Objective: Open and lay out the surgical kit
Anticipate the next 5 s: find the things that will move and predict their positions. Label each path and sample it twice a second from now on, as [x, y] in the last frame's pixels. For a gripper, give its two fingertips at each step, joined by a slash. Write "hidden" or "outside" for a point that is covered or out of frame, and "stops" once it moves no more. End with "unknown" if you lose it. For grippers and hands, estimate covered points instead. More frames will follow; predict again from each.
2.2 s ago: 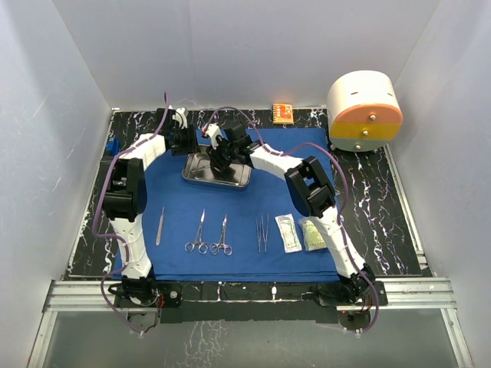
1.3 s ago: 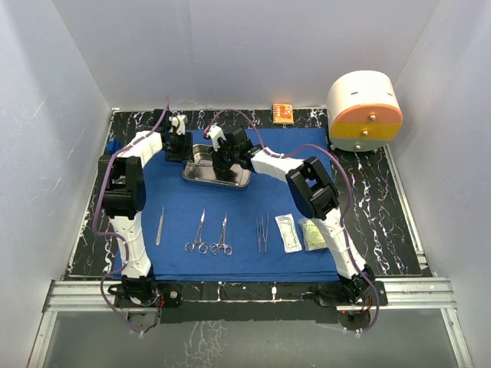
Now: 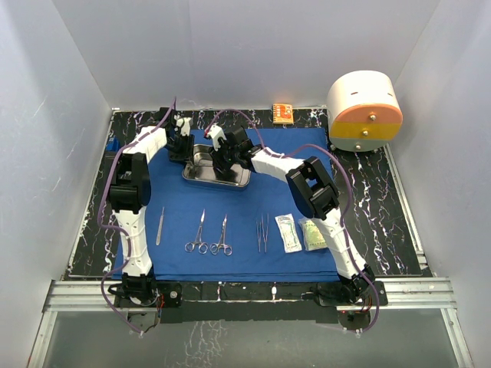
robot's left gripper: [186, 164]/[194, 164] [187, 164]/[193, 164] [187, 164]/[194, 164] [186, 164]/[193, 164] [186, 163]/[193, 164] [185, 160]/[194, 161] [182, 132]/[192, 137] [194, 141]/[195, 152] [201, 157]/[199, 165] stops
robot's right gripper: [214, 166]/[217, 163] [213, 168]/[218, 162] [213, 169]/[217, 163] [214, 171]/[218, 164] [214, 171]/[219, 164] [215, 171]/[219, 164] [213, 168]/[218, 160] [236, 150]/[243, 142] [254, 168]/[260, 161] stops

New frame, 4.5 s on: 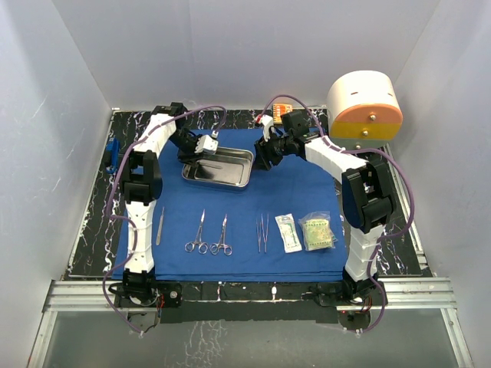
robot's left gripper: [199, 160]/[197, 167] [200, 160]/[198, 166] [198, 163]/[196, 166] [197, 164]/[197, 165] [202, 159]/[201, 161] [203, 149]/[203, 150] [204, 151]/[202, 156] [208, 150]/[206, 157] [211, 156]/[208, 166] [212, 155]/[208, 166] [211, 160]/[206, 171]
robot's right gripper: [253, 167]/[259, 161] [252, 166]/[258, 160] [254, 166]/[259, 160] [254, 166]/[260, 160] [257, 158]/[263, 152] [257, 156]/[263, 150] [257, 156]/[262, 150] [257, 159]/[262, 154] [257, 162]/[263, 157] stops

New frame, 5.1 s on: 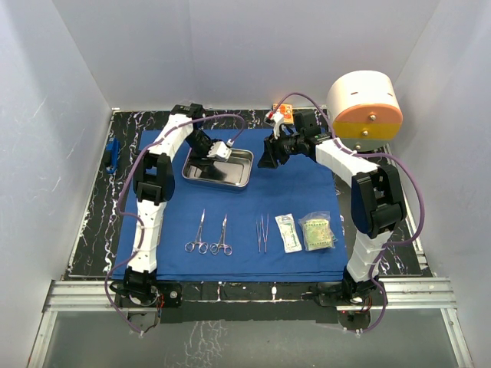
robot's left gripper: [211, 161]/[205, 172] [209, 166]/[203, 175] [211, 163]/[206, 173] [208, 160]/[205, 170] [201, 155]/[199, 165] [199, 158]/[197, 167] [199, 161]/[197, 169] [198, 162]/[196, 167] [198, 161]/[197, 164] stops

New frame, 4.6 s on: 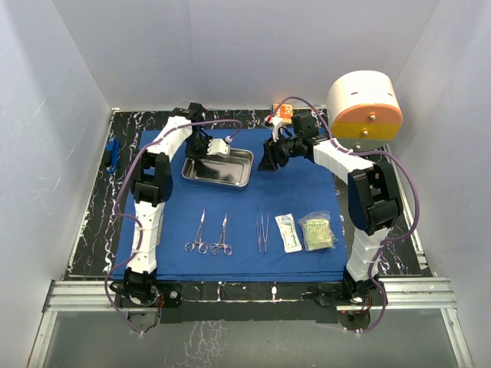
slim steel scalpel handle: [213, 160] [214, 160] [215, 159] [217, 156] [219, 156] [221, 150] [225, 140] [228, 129] [225, 135] stops
robot's left gripper: [197, 161]/[197, 162] [200, 160]/[200, 161] [200, 154]/[200, 155] [201, 153]/[201, 154] [205, 153]/[205, 154] [207, 153]/[207, 155] [200, 139]/[207, 157] [203, 127]/[219, 122] [217, 137]/[224, 125] [221, 137]/[224, 130] [222, 138]/[224, 133]
robot's right gripper: [258, 168]/[262, 163] [258, 168]/[263, 163] [258, 165]/[262, 160] [242, 155]/[248, 150] [226, 165]/[231, 164] [226, 166]/[227, 166] [230, 161]/[230, 161] [232, 138]/[233, 137] [230, 144]/[231, 143] stops

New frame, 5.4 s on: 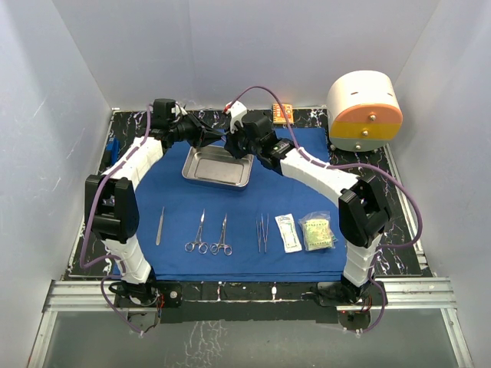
slim steel scalpel handle: [222, 136] [208, 153] [192, 177] [177, 212] [173, 220] stops
robot's left gripper: [223, 137]/[224, 135] [217, 145]/[218, 143] [191, 171]/[193, 170] [177, 211]/[180, 211] [174, 218]/[177, 218] [172, 220]/[175, 220] [172, 222]/[174, 222] [170, 221]/[177, 222] [172, 205]/[180, 206] stops
robot's right gripper: [225, 147]/[226, 146] [217, 153]/[226, 147] [243, 156]/[252, 148] [262, 163]/[270, 155] [264, 160]/[272, 154] [264, 162]/[273, 156] stops

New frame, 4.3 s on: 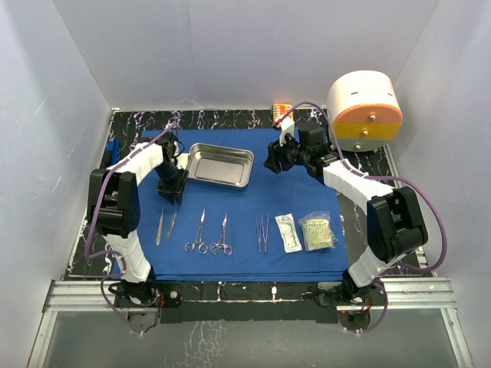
robot's left gripper: [174, 203]/[181, 204] [176, 204]/[180, 204] [175, 209]/[179, 209] [176, 209]/[179, 210] [176, 208]/[179, 209] [176, 208]/[178, 209] [175, 211]/[177, 211] [174, 213]/[175, 214] [170, 214]/[171, 214] [170, 214]/[172, 214] [170, 193]/[177, 193]

